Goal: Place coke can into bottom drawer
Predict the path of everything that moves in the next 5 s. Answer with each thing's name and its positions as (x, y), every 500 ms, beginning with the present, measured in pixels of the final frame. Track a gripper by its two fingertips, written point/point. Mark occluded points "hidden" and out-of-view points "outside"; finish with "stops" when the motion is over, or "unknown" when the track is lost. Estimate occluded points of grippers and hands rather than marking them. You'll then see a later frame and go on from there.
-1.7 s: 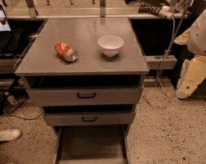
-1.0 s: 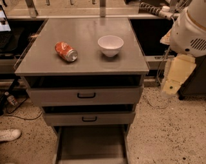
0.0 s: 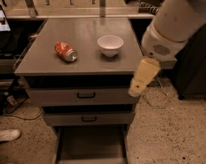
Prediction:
robot gripper with yellow fingers: (133, 94)/(143, 44) (121, 90)/(134, 41) (105, 83)/(122, 36) (88, 72)/(109, 26) (76, 65)/(100, 21) (64, 60)/(91, 19) (51, 54)/(80, 14) (43, 52)/(73, 15) (38, 51)/(73, 20) (39, 49)/(75, 25) (44, 51)/(79, 30)

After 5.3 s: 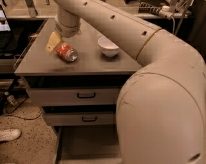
red coke can: (66, 52) (66, 52) (66, 52) (67, 51) (68, 51) (68, 50) (70, 50) (75, 54) (80, 62) (83, 67) (84, 69)
robot gripper with yellow fingers: (48, 53)/(81, 33) (50, 55)/(82, 36) (52, 57)/(82, 39) (55, 58)/(82, 41) (61, 56)/(77, 45) (62, 56)/(77, 45) (64, 56)/(79, 45) (68, 60)/(84, 50) (71, 69)/(88, 58) (75, 73)/(92, 62) (75, 75)/(93, 63)

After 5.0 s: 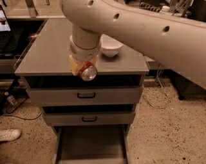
red coke can: (84, 69) (89, 81) (90, 95) (90, 106) (92, 117) (91, 126) (90, 129) (92, 135) (95, 145) (94, 150) (95, 154)
robot gripper with yellow fingers: (75, 75)/(93, 63) (79, 88)/(98, 75) (79, 101)/(99, 89) (78, 113)/(99, 101) (81, 122)/(101, 112) (80, 129)/(100, 121) (80, 131)/(100, 125) (82, 136)/(101, 132) (86, 144)/(102, 144) (85, 149)/(102, 149) (87, 152)/(102, 154)

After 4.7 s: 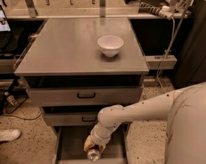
red coke can: (94, 152) (95, 156) (97, 159) (96, 161) (94, 162) (91, 158) (89, 156) (89, 155) (89, 154) (89, 155) (89, 156)
robot gripper with yellow fingers: (85, 151)/(101, 151) (88, 153)/(103, 155) (90, 156)/(104, 159) (90, 158)/(103, 162) (88, 159)/(101, 163) (85, 155)/(98, 160) (84, 153)/(96, 157) (83, 151)/(95, 156) (83, 151)/(95, 156) (84, 152)/(95, 157) (84, 153)/(95, 158)

